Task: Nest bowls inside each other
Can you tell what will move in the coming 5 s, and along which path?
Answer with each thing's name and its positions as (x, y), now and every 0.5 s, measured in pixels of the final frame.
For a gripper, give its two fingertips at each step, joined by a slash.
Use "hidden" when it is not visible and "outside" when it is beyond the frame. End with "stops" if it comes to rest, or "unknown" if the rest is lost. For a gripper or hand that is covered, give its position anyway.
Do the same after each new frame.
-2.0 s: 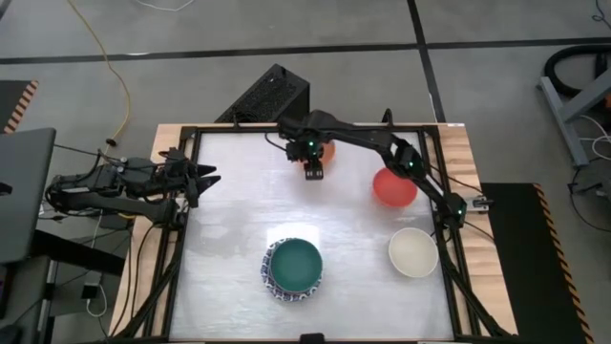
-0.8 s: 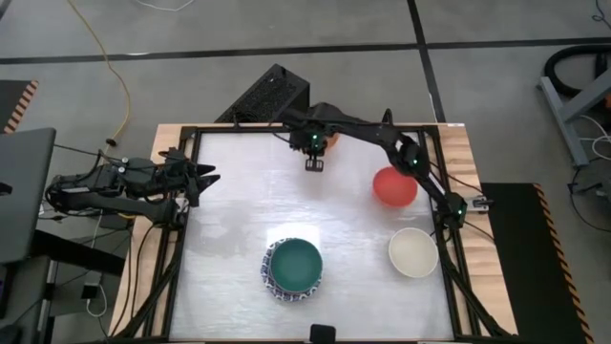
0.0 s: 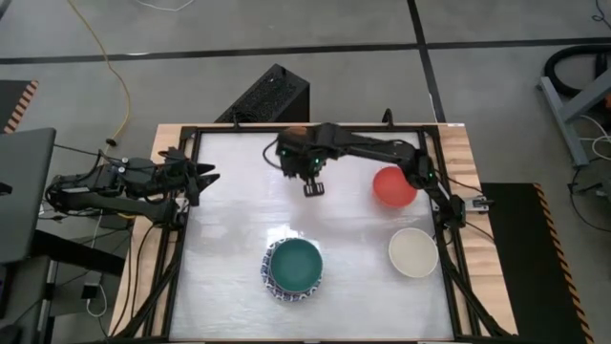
terracotta bowl: (302, 149) (293, 177) (284, 205) (287, 221) (291, 237) (295, 252) (295, 258) (295, 262) stops
robot's right gripper: (302, 173)/(302, 173) (299, 201)/(299, 201) (303, 227)/(303, 227) (306, 249)/(306, 249) (311, 265)/(311, 265) (318, 270)/(318, 270) (316, 271)/(316, 271) (319, 275)/(317, 274) (319, 275)/(312, 269) (319, 276)/(309, 265) (317, 275)/(310, 264)

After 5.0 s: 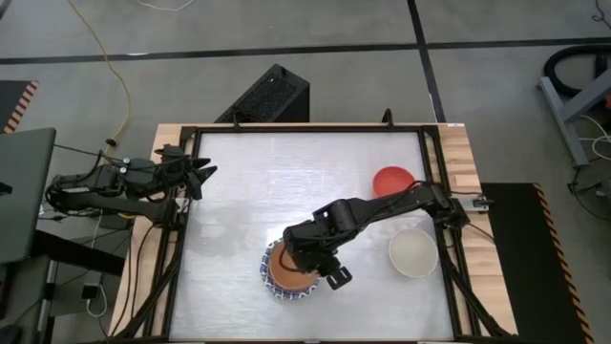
robot's left gripper: (212, 160)/(217, 166) (212, 160)/(217, 167) (212, 160)/(217, 167) (212, 160)/(217, 167) (214, 164)/(219, 171) (243, 184)/(245, 192) (278, 217)/(278, 219) (285, 219)/(285, 220) stops
robot's right gripper: (317, 275)/(310, 264) (318, 273)/(316, 269) (316, 270)/(316, 269) (318, 272)/(318, 271) (321, 247)/(320, 246) (353, 192)/(353, 192) (399, 189)/(402, 187) (406, 187)/(421, 186) (410, 178)/(423, 178) (409, 178)/(421, 178) (408, 187)/(411, 186)

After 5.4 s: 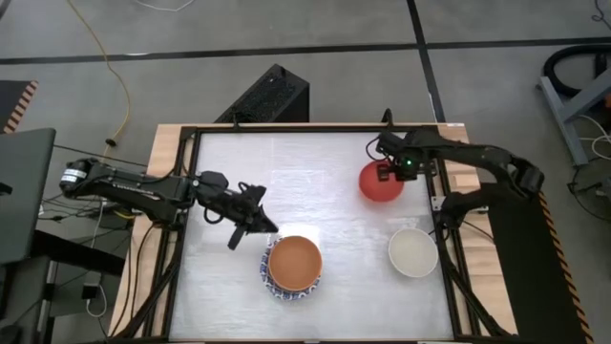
red bowl: (381, 182) (379, 179) (377, 179) (377, 179) (376, 179) (376, 179) (373, 175) (357, 169) (333, 196) (317, 223) (310, 235)
robot's left gripper: (278, 230)/(278, 230) (278, 242)/(278, 242) (278, 241)/(278, 241) (280, 248)/(280, 248) (285, 252)/(285, 252) (284, 254)/(284, 254) (281, 254)/(281, 254) (280, 254)/(280, 254) (280, 251)/(280, 251) (268, 229)/(268, 229) (249, 210)/(249, 210)
robot's right gripper: (401, 179)/(402, 179) (397, 176)/(397, 176) (396, 175)/(396, 175) (394, 175)/(395, 175) (394, 174)/(394, 174) (394, 174)/(394, 174) (392, 173)/(392, 173) (377, 158)/(378, 158) (345, 190)/(345, 190) (318, 218)/(319, 218) (308, 225)/(308, 224)

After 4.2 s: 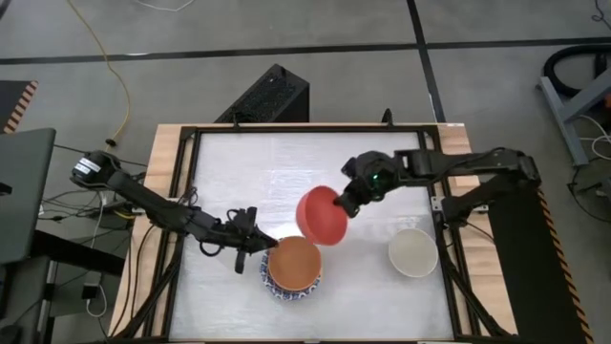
red bowl: (322, 216) (314, 228) (306, 240) (299, 251) (300, 257) stops
robot's left gripper: (278, 244)/(278, 244) (260, 220)/(260, 220) (245, 206)/(245, 206) stops
robot's right gripper: (333, 204)/(333, 203) (311, 224)/(311, 223) (304, 227)/(305, 226) (305, 232)/(305, 231) (304, 236)/(304, 236) (303, 237)/(303, 237) (301, 236)/(301, 234) (301, 239)/(302, 235) (300, 244)/(301, 232) (299, 238)/(301, 226) (299, 236)/(299, 231)

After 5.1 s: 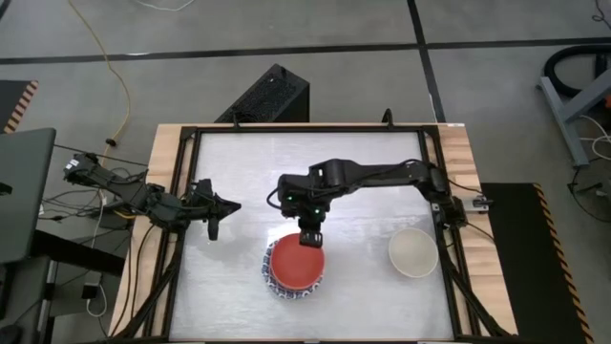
cream bowl: (413, 252) (413, 252) (413, 252) (413, 252) (413, 252) (413, 252) (413, 252) (413, 252) (401, 242) (375, 221) (349, 202)
robot's right gripper: (301, 234)/(301, 234) (318, 218)/(318, 218) (336, 195)/(336, 194) (382, 199)/(385, 195) (401, 215)/(411, 203) (405, 218)/(409, 204) (405, 231)/(406, 216) (411, 237)/(413, 222) (407, 237)/(407, 236) (388, 225)/(388, 225) (361, 201)/(361, 201)

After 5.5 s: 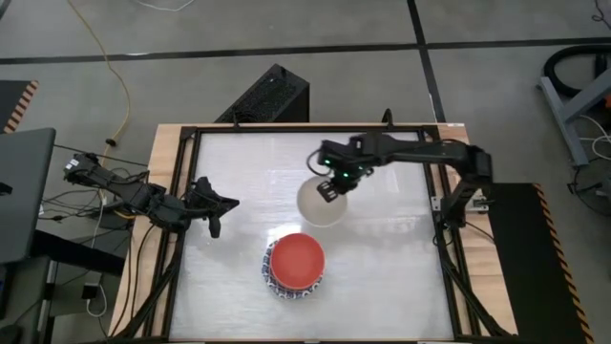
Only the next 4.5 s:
cream bowl: (322, 202) (296, 216) (302, 247) (302, 259) (301, 265) stops
robot's left gripper: (239, 202)/(239, 202) (239, 203)/(239, 203) (239, 202)/(239, 202) (239, 203)/(239, 203) (239, 203)/(239, 203) (239, 202)/(239, 202) (239, 198)/(239, 198) (226, 181)/(226, 181) (198, 150)/(198, 150) (193, 175)/(193, 175)
robot's right gripper: (335, 193)/(335, 193) (305, 199)/(305, 199) (301, 222)/(301, 222) (300, 238)/(300, 238) (298, 246)/(298, 246) (299, 248)/(299, 243) (298, 239)/(298, 230) (328, 180)/(328, 168) (420, 161)/(419, 148) (426, 171)/(424, 160)

